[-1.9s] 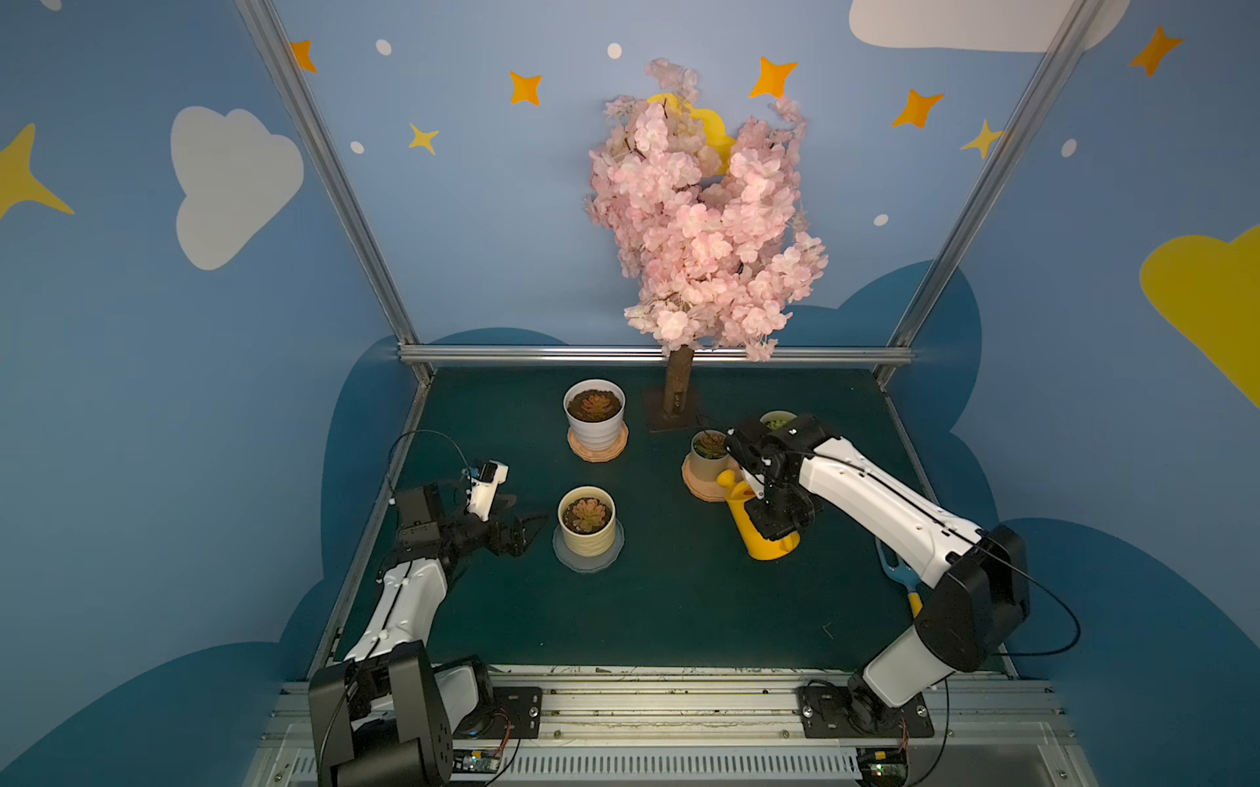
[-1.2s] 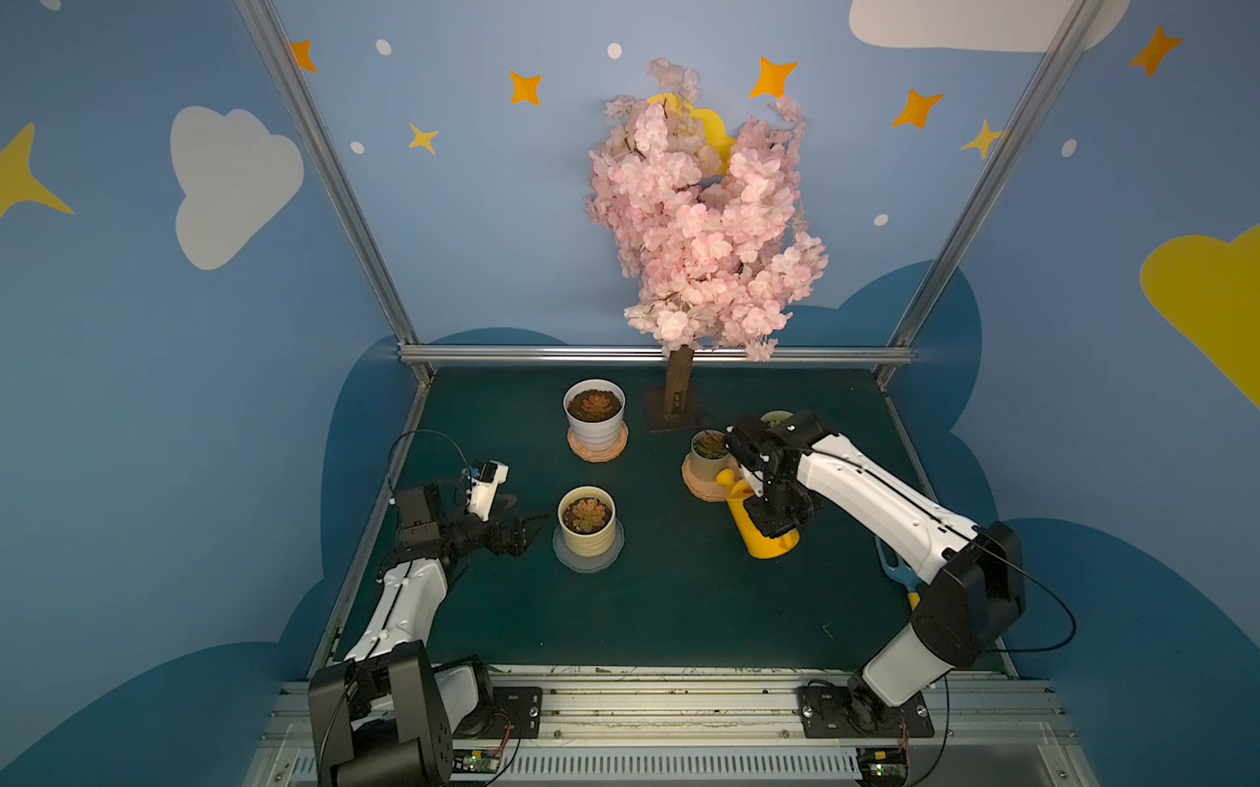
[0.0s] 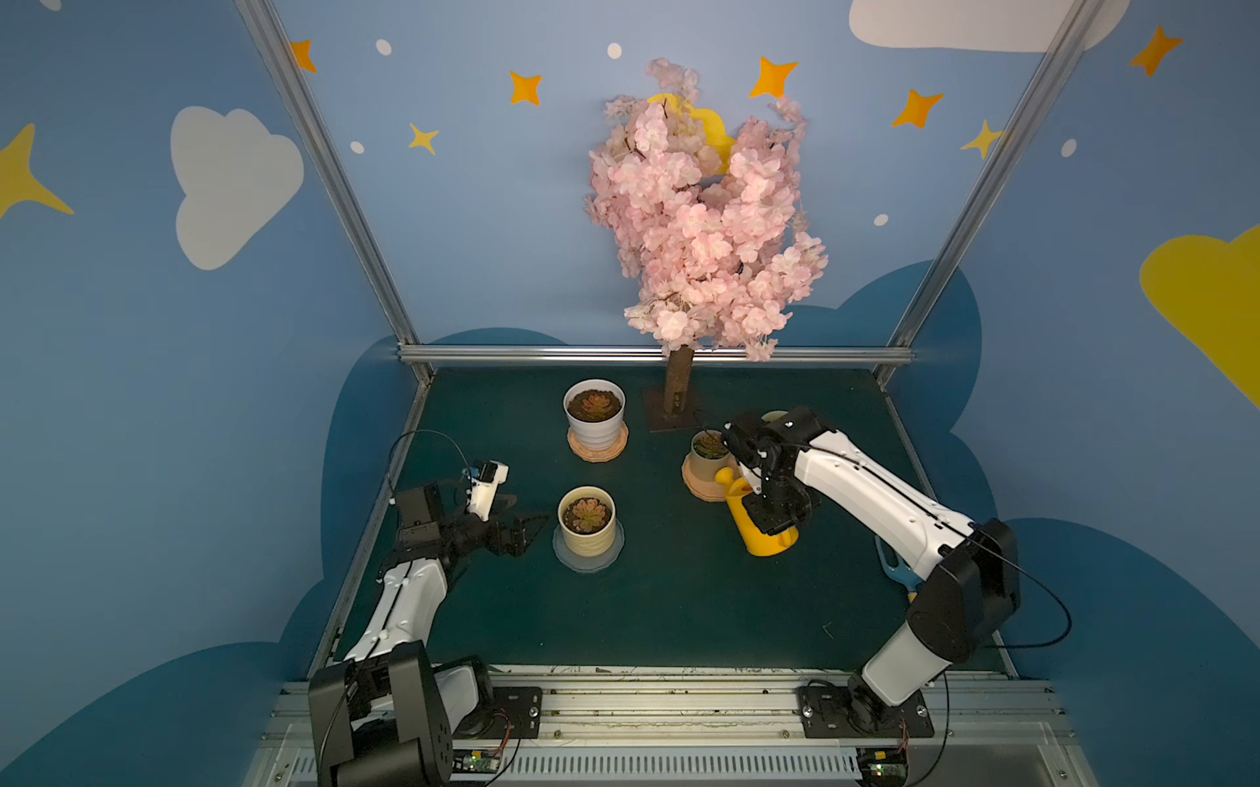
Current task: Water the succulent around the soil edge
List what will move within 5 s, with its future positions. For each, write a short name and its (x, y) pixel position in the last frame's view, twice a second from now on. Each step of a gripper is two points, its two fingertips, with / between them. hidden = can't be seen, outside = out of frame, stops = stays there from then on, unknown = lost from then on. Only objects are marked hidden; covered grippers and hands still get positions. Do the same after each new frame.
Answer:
yellow watering can: (760, 517) (760, 517) (760, 517) (762, 522) (768, 521) (776, 519) (784, 516) (797, 519) (805, 521) (805, 519) (807, 510)
right gripper: (772, 533)/(787, 527) (772, 533)/(787, 527) (772, 533)/(787, 527) (772, 539)/(787, 534) (776, 541)/(791, 534) (781, 540)/(796, 532) (786, 539)/(800, 530) (798, 541)/(813, 534) (805, 543)/(821, 537) (809, 539)/(825, 533) (815, 529)/(831, 525)

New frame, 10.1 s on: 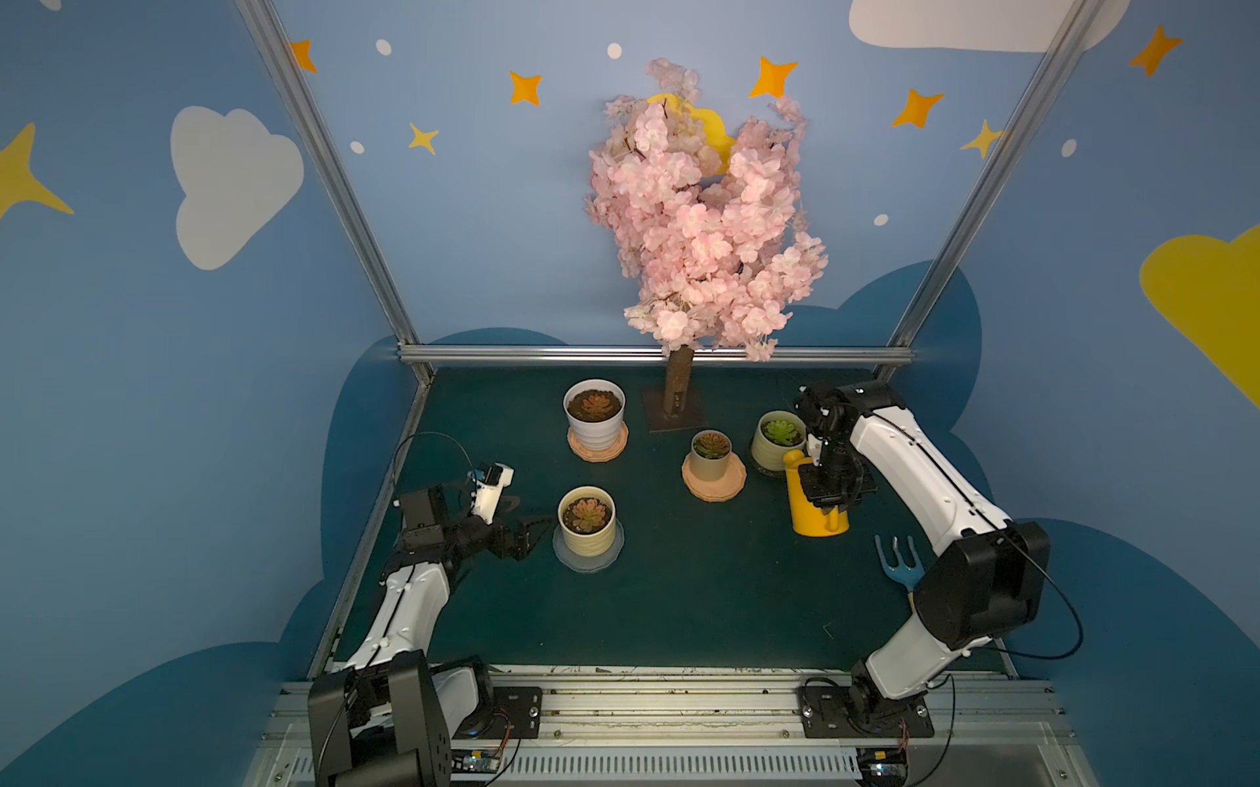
yellow watering can: (813, 498) (813, 498) (813, 498) (813, 498) (813, 498) (813, 498) (813, 498) (810, 495) (804, 490) (798, 486) (767, 497)
right gripper: (821, 510)/(837, 506) (821, 510)/(837, 506) (821, 510)/(837, 506) (821, 510)/(837, 506) (821, 510)/(837, 506) (821, 510)/(837, 506) (821, 510)/(837, 506) (818, 511)/(833, 506) (813, 513)/(827, 507) (807, 515)/(821, 507) (782, 537)/(795, 527)

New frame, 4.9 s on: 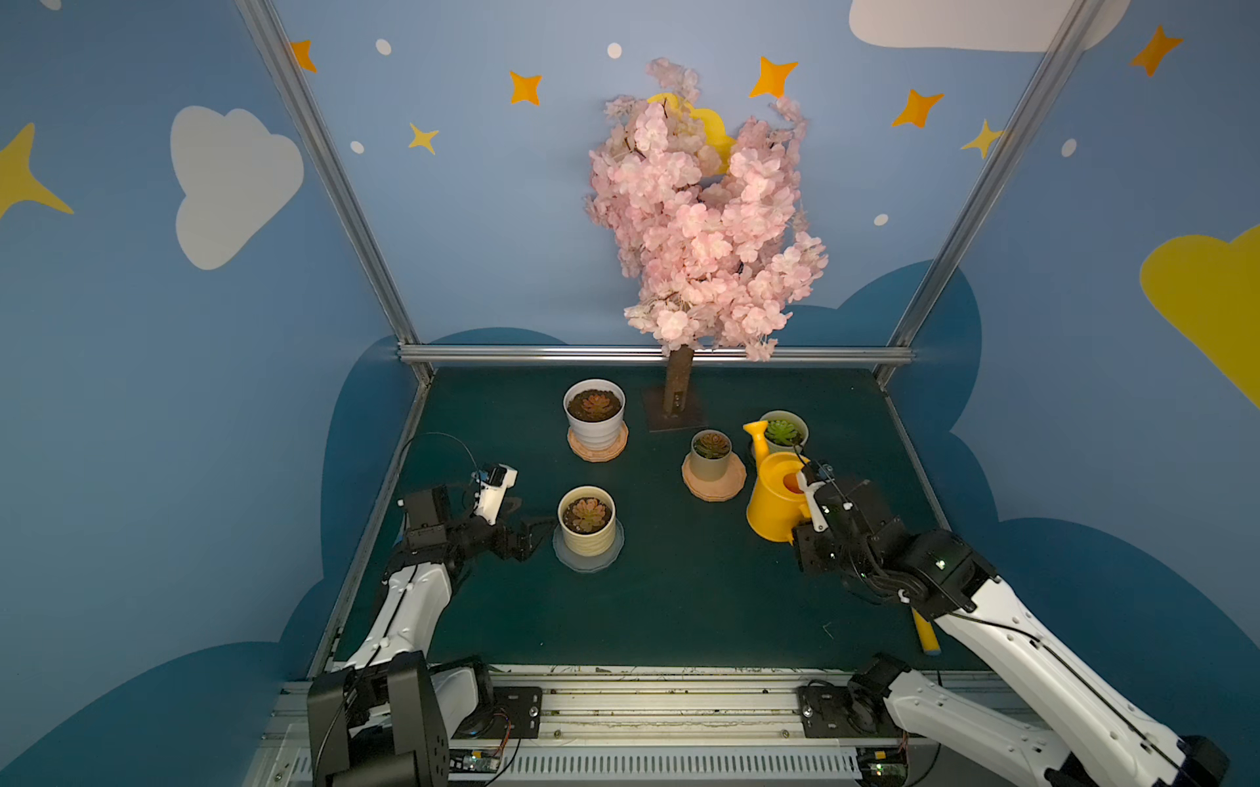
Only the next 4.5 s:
yellow watering can: (780, 492) (719, 519) (707, 531) stops
left gripper: (555, 519)/(547, 529) (555, 519)/(547, 529) (555, 519)/(547, 529) (555, 521)/(547, 531) (556, 515)/(549, 527) (559, 505)/(552, 521) (561, 494)/(555, 515) stops
right gripper: (793, 531)/(807, 521) (736, 561)/(748, 551) (719, 571)/(732, 561) (707, 575)/(735, 559) (727, 563)/(760, 547) (768, 539)/(799, 528) (809, 516)/(839, 509) (811, 490)/(834, 485) (806, 490)/(824, 478) (805, 492)/(821, 478)

